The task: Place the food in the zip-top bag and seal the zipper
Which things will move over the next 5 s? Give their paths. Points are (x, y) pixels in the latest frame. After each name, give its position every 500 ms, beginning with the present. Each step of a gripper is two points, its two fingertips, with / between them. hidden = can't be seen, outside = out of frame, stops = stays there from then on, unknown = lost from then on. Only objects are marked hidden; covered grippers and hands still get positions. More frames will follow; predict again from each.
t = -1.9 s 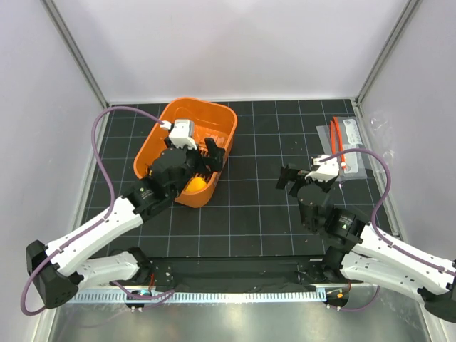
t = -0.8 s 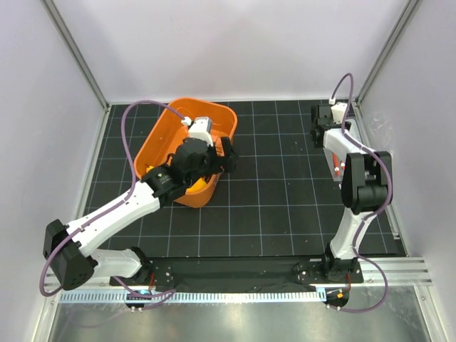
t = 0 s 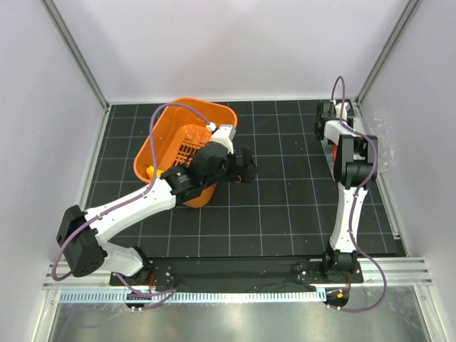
clear bag with orange zipper: (364, 143) (364, 136) (365, 130) (345, 121) (299, 126) (286, 141) (276, 156) (264, 159) (260, 155) (254, 158) (253, 158)
robot's left gripper: (232, 166)/(257, 169) (232, 166)/(256, 169) (232, 165)/(256, 168) (232, 166)/(256, 169) (221, 158)/(245, 160) (222, 153)/(244, 160) (241, 164)/(257, 176) (244, 160)/(256, 171) (244, 163)/(250, 167) (243, 163)/(243, 163) (244, 165)/(244, 165)
robot's right gripper: (343, 144)/(354, 144) (350, 145)/(352, 145) (352, 145)/(352, 145) (333, 129)/(333, 129) (283, 130)/(283, 130) (279, 153)/(279, 153) (265, 154)/(265, 154) (256, 158)/(257, 158) (253, 161)/(253, 161) (259, 161)/(259, 161) (257, 160)/(270, 160)

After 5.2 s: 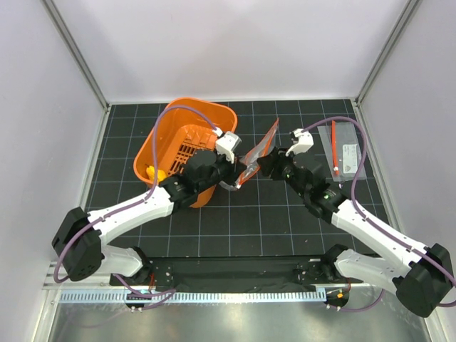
orange plastic basket: (187, 151) (187, 151) (187, 151) (187, 151) (187, 151) (187, 151) (187, 151) (192, 153) (211, 161) (221, 173) (221, 174)
clear bag with orange zipper: (253, 158) (253, 161) (245, 164) (238, 166) (242, 161) (206, 149) (141, 124) (106, 138) (102, 146) (131, 148) (151, 155)
yellow bell pepper: hidden hidden hidden hidden hidden (196, 185) (196, 185) (197, 187) (229, 194) (243, 206) (241, 206)
yellow banana bunch: (157, 175) (157, 175) (157, 175) (157, 175) (157, 175) (157, 175) (157, 175) (159, 176) (184, 193) (194, 207) (194, 208)
round orange fruit: hidden hidden hidden hidden hidden hidden (177, 184) (178, 185) (203, 196) (215, 208) (214, 210)
robot's left gripper: (245, 166)/(245, 166) (244, 165)/(248, 168) (240, 164)/(247, 167) (229, 155)/(230, 156) (219, 156)/(219, 156) (193, 148)/(193, 148) (123, 122)/(123, 122) (123, 134)/(123, 134) (115, 140)/(115, 140) (142, 141)/(142, 141) (149, 149)/(149, 149)
robot's right gripper: (259, 159)/(270, 159) (268, 159)/(268, 159) (248, 166)/(248, 165) (245, 168)/(245, 168) (267, 159)/(272, 158) (268, 158)/(288, 158) (213, 139)/(232, 134) (180, 180)/(199, 168) (216, 195)/(236, 181) (232, 211)/(252, 196) (231, 217)/(250, 203)

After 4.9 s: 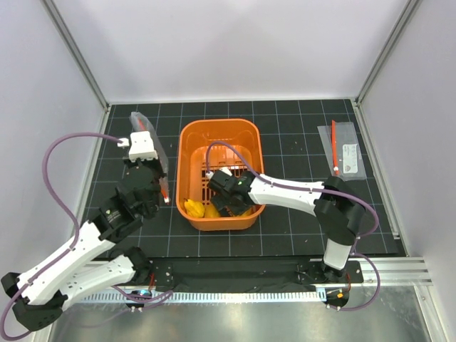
clear bag with orange zipper: (150, 155) (161, 161) (173, 158) (180, 165) (188, 173) (197, 184) (204, 185) (244, 156) (253, 160) (247, 169) (242, 173)
yellow bell pepper: (242, 208) (239, 188) (238, 182) (244, 183) (247, 185) (239, 187) (243, 187) (260, 180) (274, 182) (275, 181) (267, 177)
robot's left gripper: (149, 149)/(149, 149) (158, 153)/(158, 153) (180, 148)/(180, 148) (189, 134)/(189, 134) (220, 159)/(220, 159) (232, 167)/(232, 167) (239, 171)/(239, 171) (263, 159)/(263, 159) (265, 164)/(265, 164) (258, 168)/(258, 168) (257, 168)/(257, 168)
robot's right gripper: (232, 218)/(251, 203) (221, 186)/(244, 174) (222, 179)/(244, 168) (232, 175)/(253, 166) (229, 185)/(246, 174) (222, 186)/(236, 173) (226, 185)/(240, 173) (245, 177)/(261, 164) (258, 177)/(277, 165) (258, 177)/(277, 165) (254, 171)/(273, 159)

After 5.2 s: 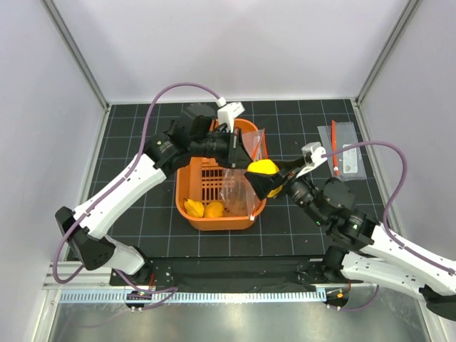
clear bag with orange zipper: (241, 175) (236, 171) (230, 168) (221, 160) (226, 148) (232, 143) (235, 141) (224, 136) (185, 126) (149, 131) (146, 159)
yellow bell pepper: (264, 176) (261, 170) (252, 170) (246, 177) (242, 178) (247, 172) (256, 162) (258, 159) (259, 158) (269, 167) (277, 208)
robot's left gripper: (256, 166)/(256, 166) (245, 164)/(245, 164) (236, 161)/(236, 161) (237, 162)/(237, 162) (250, 160)/(250, 160) (254, 154)/(254, 154) (255, 148)/(255, 148) (242, 129)/(242, 129) (194, 112)/(194, 112) (151, 128)/(151, 128) (148, 155)/(148, 155)
robot's right gripper: (246, 171)/(267, 160) (244, 163)/(266, 155) (236, 163)/(258, 155) (233, 178)/(255, 168) (225, 175)/(246, 164) (235, 166)/(257, 157) (239, 159)/(262, 152) (240, 148)/(265, 144) (233, 161)/(258, 157) (249, 160)/(273, 162) (265, 203)/(288, 202)

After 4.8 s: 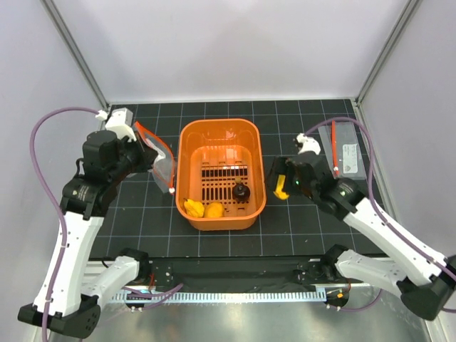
orange plastic basket: (221, 174) (219, 173) (209, 160) (198, 120) stops
clear bag with orange zipper: (152, 157) (142, 164) (151, 173) (160, 176) (177, 181) (186, 181) (188, 178) stops
yellow bell pepper: (283, 185) (264, 233) (234, 217) (227, 166) (243, 186) (246, 204) (242, 215) (238, 226) (239, 232) stops
yellow banana bunch: (194, 208) (192, 207) (182, 191) (180, 148) hidden hidden hidden hidden hidden hidden hidden
round orange fruit: (214, 210) (212, 209) (203, 194) (199, 149) stops
dark purple round fruit: (241, 192) (239, 192) (229, 190) hidden (218, 132) (218, 134) stops
robot's left gripper: (156, 151)/(156, 151) (148, 163)/(148, 163) (159, 169)/(159, 169) (161, 169)/(161, 169) (180, 181)/(180, 181) (200, 168)/(200, 168) (191, 167)/(191, 167) stops
robot's right gripper: (267, 180)/(291, 182) (251, 240)/(273, 233) (216, 218)/(239, 214) (207, 164)/(228, 163) (232, 187)/(253, 183) (235, 201)/(256, 195) (232, 204)/(254, 198) (230, 201)/(253, 193) (232, 220)/(255, 210) (229, 232)/(251, 220) (238, 237)/(256, 227)

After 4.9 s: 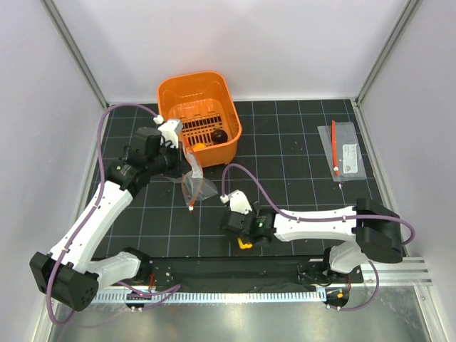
clear bag with orange zipper: (190, 175) (187, 183) (197, 186) (207, 188) (216, 191) (242, 178) (254, 178) stops
yellow bell pepper: (243, 236) (235, 222) (239, 214) (243, 206) (247, 198) (268, 191) (272, 189) (266, 190) (269, 191) (274, 188) (272, 186)
robot's left gripper: (190, 167)/(190, 167) (184, 174)/(184, 174) (147, 166)/(147, 166) (206, 194)/(206, 194) (241, 188)/(241, 188) (264, 171)/(264, 171) (273, 175)/(273, 175) (277, 181)/(277, 181) (282, 178)/(282, 178) (277, 168)/(277, 168) (274, 167)/(274, 167)
robot's right gripper: (236, 237)/(258, 225) (233, 226)/(249, 216) (239, 196)/(256, 189) (239, 207)/(253, 198) (242, 204)/(254, 195) (268, 195)/(279, 188) (263, 196)/(278, 190) (259, 193)/(274, 187) (258, 192)/(278, 184) (272, 181)/(295, 178) (288, 184)/(301, 182)

